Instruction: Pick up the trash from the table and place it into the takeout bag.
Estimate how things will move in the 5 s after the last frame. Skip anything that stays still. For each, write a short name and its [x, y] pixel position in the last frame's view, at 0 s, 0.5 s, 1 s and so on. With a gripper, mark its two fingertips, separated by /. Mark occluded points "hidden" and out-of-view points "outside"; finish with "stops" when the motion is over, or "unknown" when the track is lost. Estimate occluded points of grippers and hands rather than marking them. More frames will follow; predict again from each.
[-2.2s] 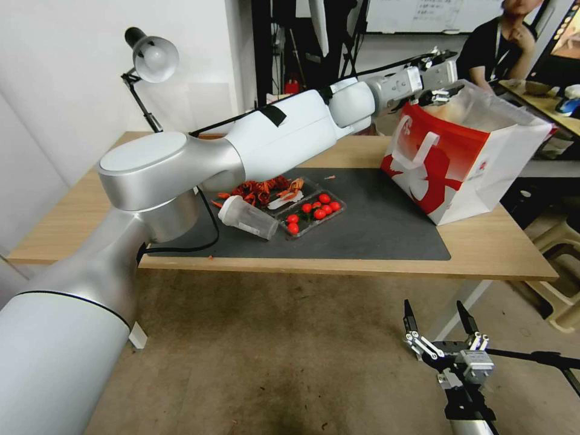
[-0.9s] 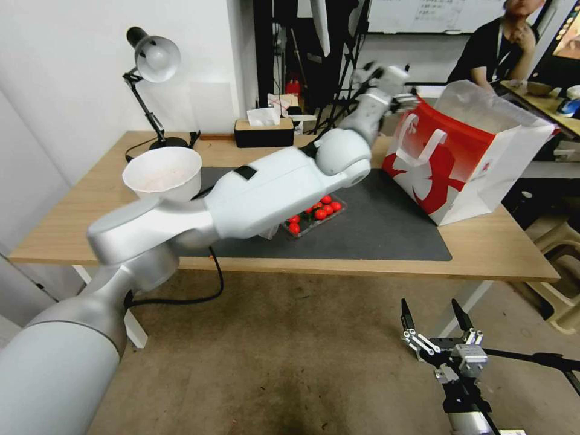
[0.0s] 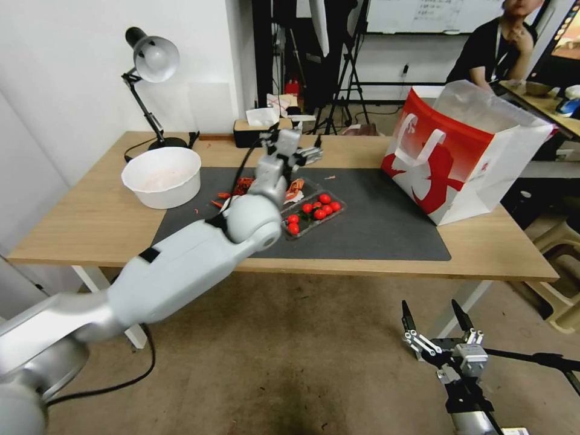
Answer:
robot's left gripper: [279, 125]/[319, 136] [234, 153]/[275, 161] [205, 177]/[247, 184] [191, 225]/[234, 229] [178, 266]/[221, 267] [178, 283]/[222, 281] [183, 267]/[225, 262] [202, 210]/[238, 218] [220, 194]/[248, 211] [209, 199]/[234, 216] [213, 204]/[236, 221]
robot's right gripper: [451, 301]/[404, 302] [451, 301]/[402, 303] [449, 301]/[401, 304] [451, 301]/[403, 303] [450, 302]/[402, 306] [450, 301]/[402, 305] [452, 300]/[404, 304] [454, 303]/[405, 306] [460, 309]/[410, 310] stops

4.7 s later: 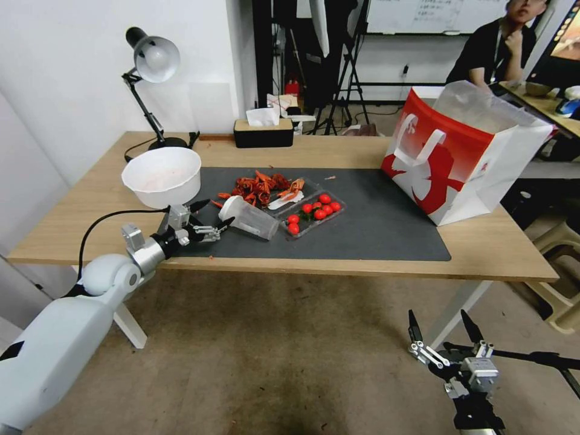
clear plastic cup with white lid: [248, 217] [249, 217] [254, 215] [252, 208] [264, 171] [318, 119] [381, 86] [413, 81] [446, 76] [463, 79] [457, 94]
robot's left gripper: [212, 202]/[235, 219] [216, 205]/[235, 220] [228, 208]/[235, 215] [230, 209]/[233, 212] [222, 190]/[226, 193] [278, 123]/[283, 125] [354, 83]/[358, 83] [381, 77]/[385, 78] [405, 69]/[410, 70] [454, 64]/[459, 66] [438, 80]/[444, 88]
robot's right gripper: [460, 311]/[410, 312] [461, 313]/[411, 314] [463, 315]/[413, 316] [463, 315]/[413, 316] [461, 314]/[411, 314] [459, 315]/[409, 315] [462, 319]/[411, 317] [463, 320]/[412, 317] [464, 320]/[413, 317] [470, 322]/[418, 318] [473, 323]/[422, 319]

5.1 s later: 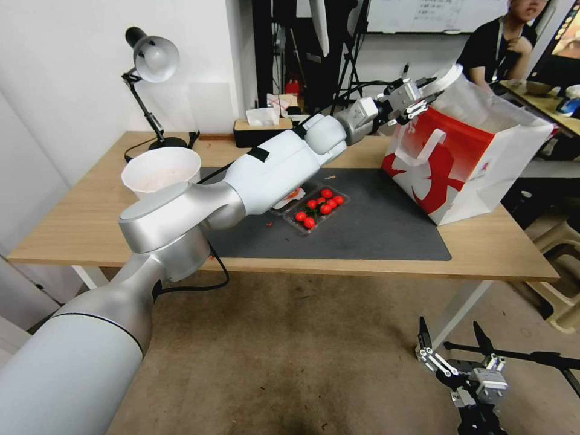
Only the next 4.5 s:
robot's left gripper: [437, 77]/[445, 90] [433, 59]/[456, 93] [411, 67]/[449, 95] [315, 90]/[357, 103] [244, 136]/[283, 147] [208, 174]/[248, 184] [179, 226]/[220, 232] [156, 270]/[200, 270] [155, 282]/[199, 280] [158, 286]/[202, 285]
robot's right gripper: [473, 322]/[422, 318] [470, 322]/[419, 318] [471, 320]/[419, 316] [469, 318]/[418, 315] [463, 316]/[412, 315] [462, 314]/[411, 314] [461, 310]/[410, 310] [457, 301]/[409, 302] [451, 289]/[406, 290] [448, 283]/[403, 284]

